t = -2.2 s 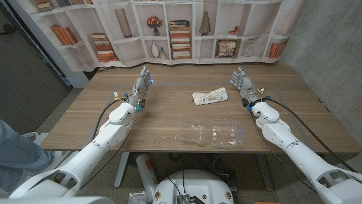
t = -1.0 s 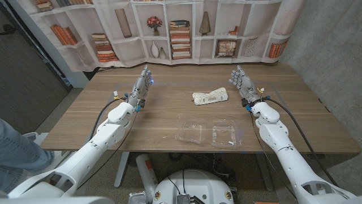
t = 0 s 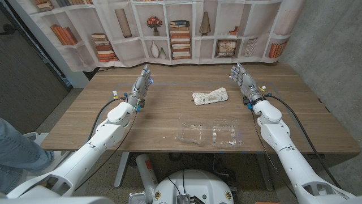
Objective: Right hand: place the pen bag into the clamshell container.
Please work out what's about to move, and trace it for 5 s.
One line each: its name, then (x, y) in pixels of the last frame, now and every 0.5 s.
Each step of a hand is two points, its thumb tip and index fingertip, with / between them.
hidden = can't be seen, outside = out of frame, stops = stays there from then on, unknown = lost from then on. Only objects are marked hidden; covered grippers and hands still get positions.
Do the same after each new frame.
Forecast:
right robot hand: (241, 69)/(238, 63) (239, 67)/(235, 63) (235, 66)/(231, 62) (232, 66)/(228, 62) (229, 65)/(226, 62) (226, 64)/(227, 61) (223, 63)/(225, 61) (219, 63)/(222, 60) (216, 65)/(219, 60) (215, 67)/(219, 61) (213, 70)/(218, 62)

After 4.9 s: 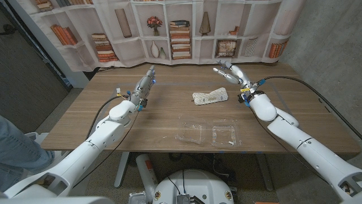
right robot hand: (213, 69)/(218, 62) (212, 71)/(217, 62) (211, 73)/(216, 63) (210, 76)/(215, 64) (209, 79)/(213, 65) (208, 82)/(211, 67) (208, 83)/(211, 67) (209, 85)/(210, 68) (209, 87)/(210, 69) (210, 90)/(210, 71) (210, 92)/(210, 73)

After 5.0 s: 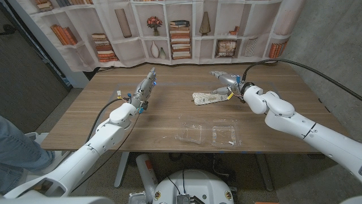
right robot hand: (210, 92)/(210, 73) (210, 94)/(210, 74) (210, 95)/(212, 75) (211, 96)/(212, 76) (213, 97)/(213, 79) (216, 98)/(214, 81) (218, 99)/(215, 83) (218, 100)/(217, 86) (219, 100)/(218, 88) stops

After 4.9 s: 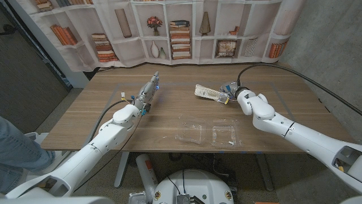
cream patterned pen bag: (212, 93) (213, 92) (214, 92) (213, 91) (212, 89) stops
right robot hand: (218, 100)/(220, 90) (218, 97)/(221, 88) (218, 95)/(221, 87) (218, 93)/(220, 86) (218, 91)/(220, 85) (218, 90)/(219, 84) (218, 89)/(219, 83) (218, 88)/(220, 83) (219, 89)/(220, 83) stops

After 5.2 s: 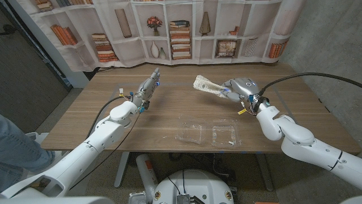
cream patterned pen bag: (212, 88) (212, 89) (212, 90) (211, 92) (209, 95) (209, 98) (208, 102) (207, 105) (205, 108) (204, 111) (204, 113)
right robot hand: (221, 91)/(222, 86) (222, 93)/(223, 88) (222, 95)/(223, 90) (222, 97)/(223, 91) (221, 100)/(222, 94) (221, 103)/(222, 98) (221, 107)/(222, 101) (220, 110)/(220, 104) (218, 113)/(218, 106) (218, 115)/(218, 109) (217, 118)/(218, 111)

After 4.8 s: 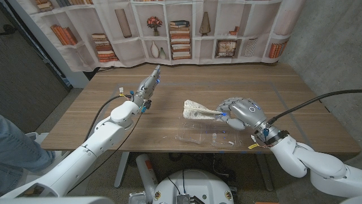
cream patterned pen bag: (204, 112) (205, 115) (203, 118) (202, 121) (202, 122) (204, 123) (207, 126) stops
right robot hand: (217, 117)/(218, 110) (218, 120)/(218, 113) (216, 123)/(217, 116) (214, 125)/(215, 118) (214, 126)/(215, 119) (215, 127)/(215, 120) (216, 130)/(214, 121) (215, 131)/(213, 120) (214, 131)/(212, 117) stops

